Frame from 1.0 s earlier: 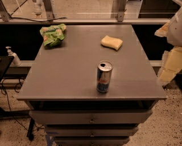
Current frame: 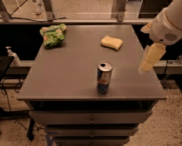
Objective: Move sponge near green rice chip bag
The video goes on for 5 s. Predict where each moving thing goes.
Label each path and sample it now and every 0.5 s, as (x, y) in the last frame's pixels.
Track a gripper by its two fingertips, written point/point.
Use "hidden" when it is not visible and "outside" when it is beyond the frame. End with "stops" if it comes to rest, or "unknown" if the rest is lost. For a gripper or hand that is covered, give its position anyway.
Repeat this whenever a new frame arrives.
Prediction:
yellow sponge: (112, 43) (112, 43) (112, 43) (112, 43) (112, 43) (109, 43) (100, 42) (87, 40) (75, 42) (68, 47) (64, 50)
robot gripper with yellow fingers: (141, 72)/(142, 30) (126, 62)/(131, 27) (117, 55)/(125, 28) (111, 54)/(120, 31) (107, 52)/(116, 34) (107, 48)/(112, 38) (99, 46)/(102, 38) (87, 44)/(90, 36) (75, 46)/(79, 39) (69, 51)/(72, 43) (65, 54)/(68, 46)

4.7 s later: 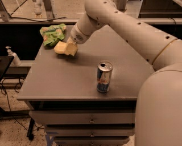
yellow sponge: (65, 49) (63, 50) (65, 52) (66, 52) (66, 53) stops
robot gripper with yellow fingers: (67, 53)/(69, 45) (65, 55)/(67, 46) (66, 57)/(68, 48) (67, 57)/(68, 48) (67, 60)/(70, 46) (68, 64)/(72, 42) (68, 64)/(72, 40) (72, 57)/(76, 33) (77, 51)/(83, 25) (87, 46)/(93, 18) (102, 44)/(109, 13)

